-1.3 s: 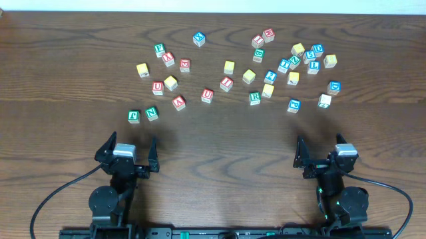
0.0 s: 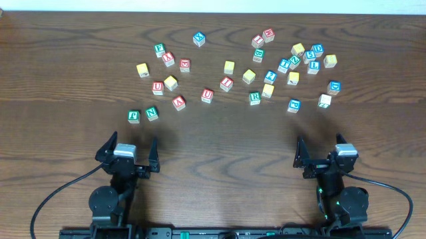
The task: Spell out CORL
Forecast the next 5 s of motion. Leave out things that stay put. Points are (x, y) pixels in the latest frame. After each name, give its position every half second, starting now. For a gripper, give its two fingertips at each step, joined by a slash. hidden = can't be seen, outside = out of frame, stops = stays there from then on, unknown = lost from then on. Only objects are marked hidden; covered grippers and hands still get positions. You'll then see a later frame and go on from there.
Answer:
robot's left gripper: (122, 130)/(158, 137) (128, 118)/(164, 130) (147, 59)/(177, 67) (157, 56)/(183, 72) (150, 46)/(176, 58) (145, 52)/(168, 69) (143, 46)/(167, 64) (147, 54)/(169, 73) (157, 60)/(178, 79) (166, 68)/(185, 85) (167, 68)/(185, 84)

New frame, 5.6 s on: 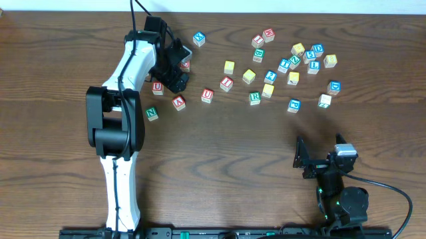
robot's left gripper: (168, 69)/(186, 85) (170, 71)/(184, 84) (169, 73)/(181, 83) (172, 78)/(177, 82) (172, 78)/(177, 82) (159, 40)/(167, 45) (177, 77)/(185, 81) (205, 135)/(213, 138) (199, 134)/(207, 134) (201, 142)/(209, 142) (203, 143)/(211, 144)

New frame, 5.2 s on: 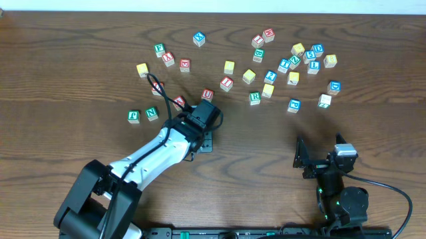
robot's left gripper: (199, 141)/(207, 141) (198, 141)/(206, 141) (199, 141)/(206, 141) (196, 140)/(209, 142) (193, 140)/(211, 142) (195, 126)/(217, 131) (194, 79)/(225, 94) (209, 59)/(237, 70) (213, 61)/(241, 69) (220, 58)/(248, 66) (214, 52)/(243, 59)

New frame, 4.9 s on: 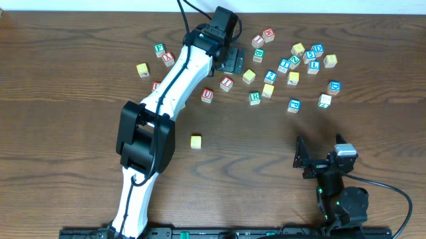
robot's left gripper: (214, 54)/(243, 61) (213, 60)/(240, 66) (216, 54)/(243, 60) (215, 57)/(242, 64) (215, 56)/(241, 63) (222, 56)/(247, 64) (222, 56)/(245, 64) (223, 61)/(242, 67) (225, 62)/(239, 67) (227, 64)/(236, 67) (228, 65)/(235, 67)

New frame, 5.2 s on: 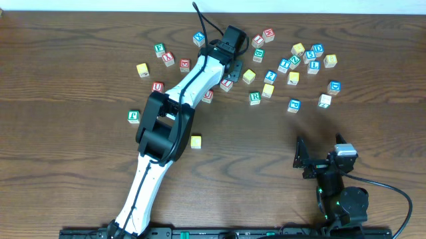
robot's left gripper: (228, 66)/(234, 68) (224, 70)/(233, 73) (221, 68)/(237, 74) (220, 62)/(236, 70) (222, 62)/(235, 68) (222, 60)/(237, 67) (222, 59)/(237, 66) (222, 59)/(237, 67) (221, 63)/(236, 70) stops

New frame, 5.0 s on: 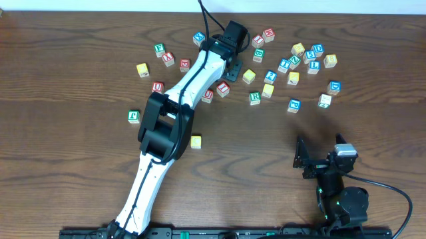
robot's left gripper: (223, 64)/(235, 70) (223, 64)/(235, 69) (224, 65)/(234, 69) (226, 65)/(232, 68) (226, 64)/(232, 67) (216, 48)/(224, 51) (211, 68)/(219, 71) (202, 99)/(211, 102) (212, 131)/(220, 132) (209, 136)/(218, 137) (210, 138)/(218, 139)

